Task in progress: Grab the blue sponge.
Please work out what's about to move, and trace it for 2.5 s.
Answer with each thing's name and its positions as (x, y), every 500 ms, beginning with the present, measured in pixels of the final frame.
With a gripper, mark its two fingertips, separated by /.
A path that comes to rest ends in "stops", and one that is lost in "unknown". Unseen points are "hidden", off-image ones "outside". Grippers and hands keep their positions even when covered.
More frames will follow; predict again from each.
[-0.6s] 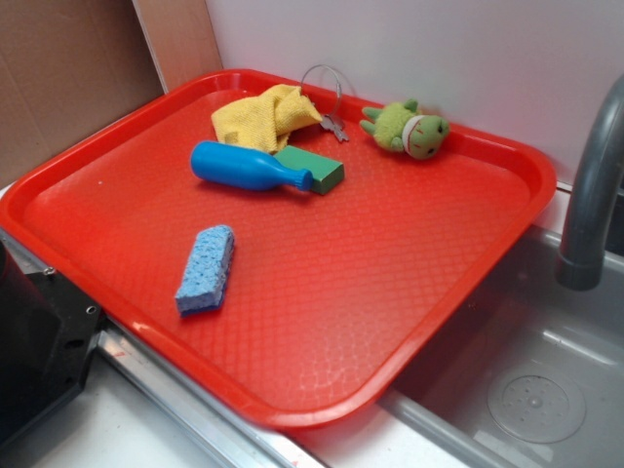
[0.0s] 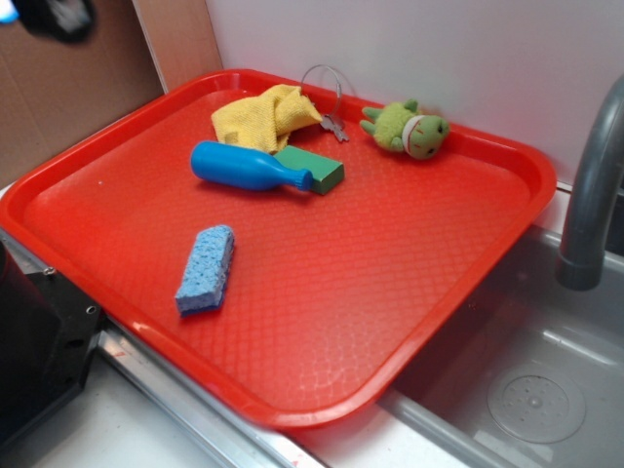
blue sponge: (206, 270) (205, 270) (205, 271) (196, 256) (152, 178) (108, 101)
robot's right gripper: (18, 31)/(74, 47) (140, 197)/(213, 210) (199, 263)/(273, 279) (200, 271)/(270, 293) (162, 252)/(199, 264) (115, 133)/(138, 140)

